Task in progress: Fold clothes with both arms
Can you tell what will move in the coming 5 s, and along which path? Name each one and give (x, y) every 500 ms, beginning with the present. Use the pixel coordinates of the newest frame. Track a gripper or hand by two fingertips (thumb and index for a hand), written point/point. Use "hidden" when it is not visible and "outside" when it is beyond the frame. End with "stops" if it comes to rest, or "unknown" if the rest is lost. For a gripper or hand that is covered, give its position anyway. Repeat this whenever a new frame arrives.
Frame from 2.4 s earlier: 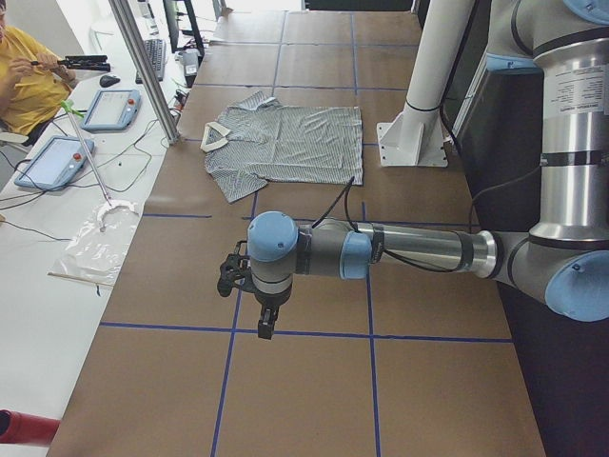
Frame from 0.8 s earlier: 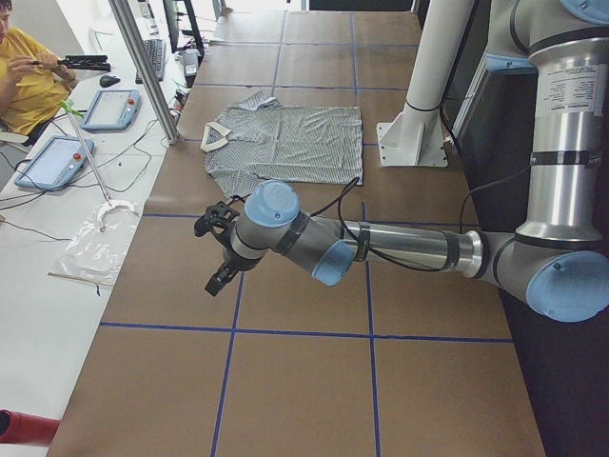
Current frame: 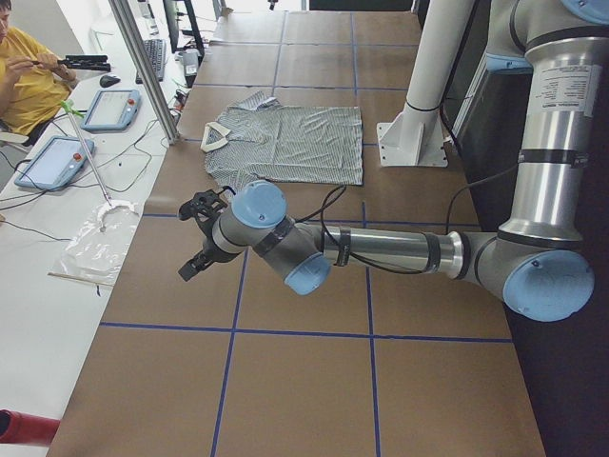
hand on the right: (42, 59)/(37, 64) (42, 59)/(37, 64) (42, 59)/(37, 64) (42, 59)/(37, 64) (42, 59)/(37, 64) (42, 59)/(37, 64) (42, 59)/(37, 64) (42, 59)/(37, 64) (41, 54)/(36, 58) (40, 49)/(35, 54) (41, 46)/(36, 51)
robot's right gripper: (272, 11)/(270, 4) (254, 47)/(255, 39) (254, 74)/(254, 68) (258, 84)/(258, 79) (259, 90)/(260, 85) (258, 92)/(259, 88) (259, 94)/(259, 90) (259, 94)/(259, 90) (259, 94)/(260, 91) (256, 93)/(256, 93) (251, 105)/(251, 105)

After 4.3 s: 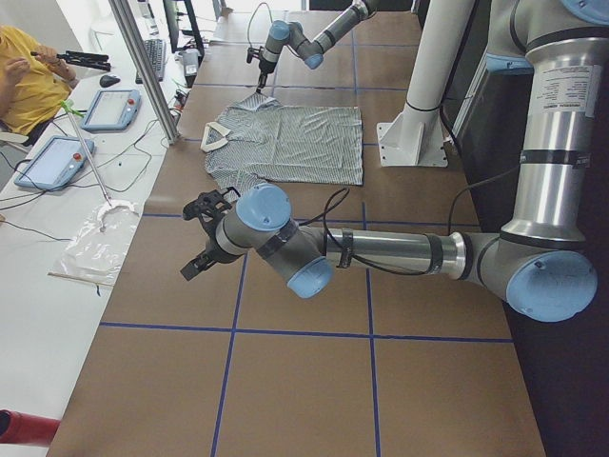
robot's left gripper: (190, 273)/(220, 253) (190, 273)/(220, 253) (190, 273)/(220, 253) (190, 273)/(220, 253) (190, 274)/(220, 253) (186, 248)/(215, 231) (203, 209)/(226, 191) (214, 191)/(226, 172) (217, 193)/(221, 181) (223, 200)/(226, 190) (227, 202)/(230, 192)
robot's right gripper: (258, 93)/(258, 93) (252, 98)/(252, 98) (248, 114)/(248, 114) (247, 120)/(247, 120) (246, 124)/(248, 121) (240, 112)/(245, 100) (235, 86)/(239, 75) (238, 61)/(238, 51) (247, 50)/(246, 41) stops

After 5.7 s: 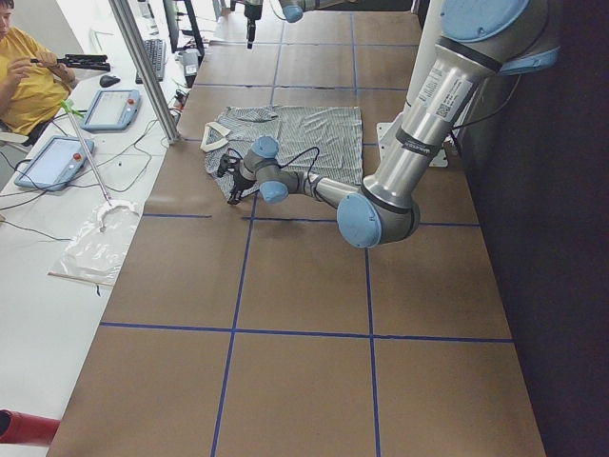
black folding tripod: (78, 62) (78, 62) (77, 62) (77, 62) (77, 61) (80, 50) (84, 39) (75, 44) (58, 60) (54, 56) (50, 51)
hand on the left: (29, 61)/(32, 65) (30, 65)/(34, 70) (30, 64)/(34, 68) (30, 61)/(34, 65) (30, 60)/(34, 64) (35, 68)/(38, 73) (39, 76)/(43, 82) (44, 77)/(47, 84) (48, 74)/(52, 81) (32, 79)/(37, 87) (17, 82)/(24, 91)
hand on the right: (42, 57)/(37, 62) (42, 57)/(37, 62) (41, 57)/(36, 62) (41, 56)/(36, 61) (41, 54)/(37, 59) (55, 35)/(55, 36) (68, 17)/(72, 14) (73, 19)/(79, 14) (72, 33)/(80, 28) (78, 30)/(86, 25) (79, 25)/(87, 21)
robot's left gripper: (230, 204)/(233, 194) (232, 201)/(233, 195) (233, 188)/(233, 188) (239, 166)/(239, 166) (239, 153)/(239, 152) (242, 149)/(242, 149) (247, 148)/(248, 143) (255, 145)/(261, 129) (275, 145)/(282, 128) (308, 150)/(314, 132) (336, 168)/(340, 149)
robot's right gripper: (250, 49)/(249, 41) (250, 50)/(250, 41) (250, 50)/(250, 41) (251, 50)/(250, 41) (251, 50)/(250, 41) (251, 50)/(250, 41) (251, 50)/(251, 41) (254, 53)/(254, 45) (282, 76)/(283, 70) (326, 96)/(327, 88) (344, 100)/(344, 92)

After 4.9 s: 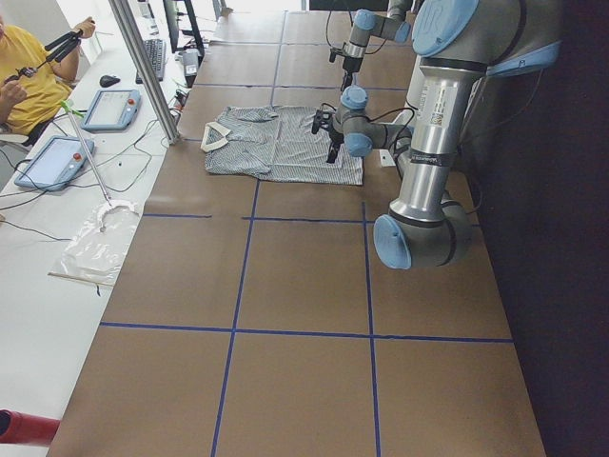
black folding tripod: (52, 52) (45, 48) (40, 46) (40, 48) (40, 50) (39, 53) (37, 54) (38, 55) (38, 55) (35, 54) (31, 55)
hand on the left: (19, 83)/(26, 91) (12, 81)/(20, 89) (10, 78)/(19, 86) (19, 75)/(26, 83) (28, 73)/(34, 79) (30, 73)/(36, 80) (27, 75)/(33, 82) stops
hand on the right: (83, 27)/(91, 23) (70, 22)/(77, 18) (59, 20)/(65, 15) (53, 22)/(59, 17) (47, 25)/(52, 19) (44, 27)/(48, 22) (42, 30)/(47, 25) (45, 30)/(49, 25) (44, 30)/(49, 25) (42, 31)/(45, 27) (40, 34)/(39, 32)
robot's left gripper: (328, 162)/(333, 143) (350, 180)/(352, 163) (359, 185)/(360, 173) (361, 185)/(361, 175) (361, 186)/(361, 178) (361, 183)/(361, 183) (361, 182)/(361, 182) (361, 180)/(361, 179) stops
robot's right gripper: (342, 101)/(342, 93) (345, 100)/(344, 92) (344, 100)/(344, 91) (344, 99)/(344, 91) (344, 99)/(344, 91) (344, 99)/(344, 91) (346, 102)/(348, 94) (355, 108)/(358, 103) stops

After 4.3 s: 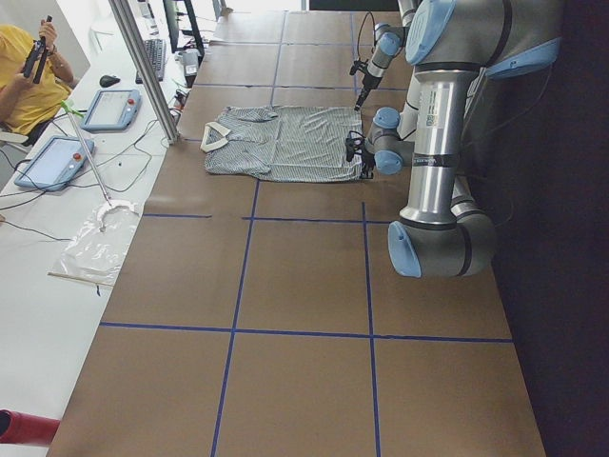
striped polo shirt: (285, 144) (285, 144) (285, 144) (288, 141) (294, 134) (300, 134) (299, 136) (290, 141) (283, 143) stops
black folding tripod: (37, 54) (33, 55) (29, 55) (20, 56) (7, 59) (15, 52) (22, 48) (23, 49) (25, 51) (29, 51) (30, 56)
hand on the left: (26, 75)/(32, 81) (25, 74)/(31, 81) (23, 74)/(29, 82) (19, 73)/(25, 81) (11, 73)/(17, 78) (14, 69)/(21, 76) (16, 66)/(25, 74) stops
hand on the right: (43, 30)/(48, 25) (41, 33)/(41, 30) (38, 36)/(35, 35) (35, 39)/(29, 39) (32, 41)/(25, 42) (31, 44)/(25, 46) (32, 46)/(26, 49) (32, 46)/(26, 49) (34, 46)/(28, 50) (38, 49)/(32, 52) (41, 54)/(36, 56)
robot's left gripper: (362, 178)/(362, 177) (362, 177)/(362, 177) (362, 177)/(362, 177) (363, 174)/(363, 174) (375, 145)/(375, 145) (381, 114)/(381, 113) (351, 114)/(351, 113) (311, 121)/(312, 121) (274, 138)/(274, 138) (251, 160)/(251, 160) (247, 171)/(247, 171)
robot's right gripper: (356, 111)/(359, 105) (357, 112)/(359, 107) (357, 112)/(358, 109) (353, 108)/(353, 108) (356, 84)/(356, 84) (366, 58)/(366, 58) (348, 57)/(348, 57) (311, 60)/(311, 59) (281, 82)/(281, 82) (265, 97)/(265, 97) (262, 97)/(262, 97)

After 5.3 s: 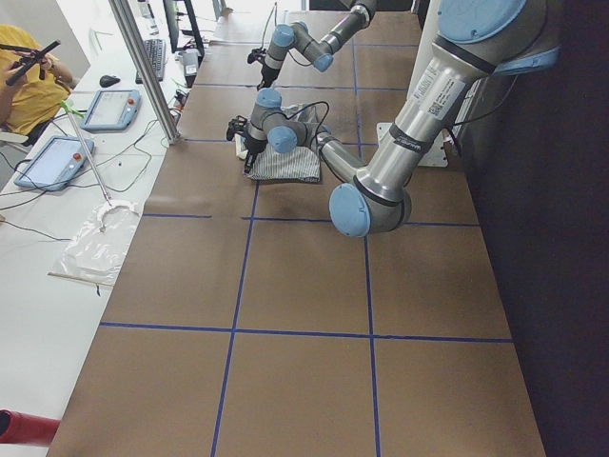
black folding tripod: (29, 60) (33, 62) (36, 61) (37, 57) (38, 52) (40, 52) (40, 51) (37, 49) (33, 48) stops
hand on the right: (44, 57)/(38, 59) (44, 58)/(38, 60) (43, 56)/(37, 58) (41, 47)/(34, 49) (40, 39)/(31, 41) (41, 38)/(32, 41) (40, 38)/(32, 41) (39, 39)/(30, 42) (37, 45)/(30, 47) stops
robot's left gripper: (247, 172)/(247, 172) (250, 170)/(257, 157) (287, 177)/(293, 160) (313, 179)/(315, 169) (316, 180)/(317, 172) (316, 177)/(316, 177) (304, 181)/(304, 181) (289, 188)/(292, 180) (287, 186)/(296, 170) stops
robot's right gripper: (261, 98)/(262, 98) (256, 102)/(262, 95) (258, 99)/(264, 90) (259, 98)/(265, 88) (259, 98)/(265, 88) (259, 98)/(265, 88) (258, 97)/(264, 87) (258, 96)/(264, 87) (255, 93)/(262, 84) stops

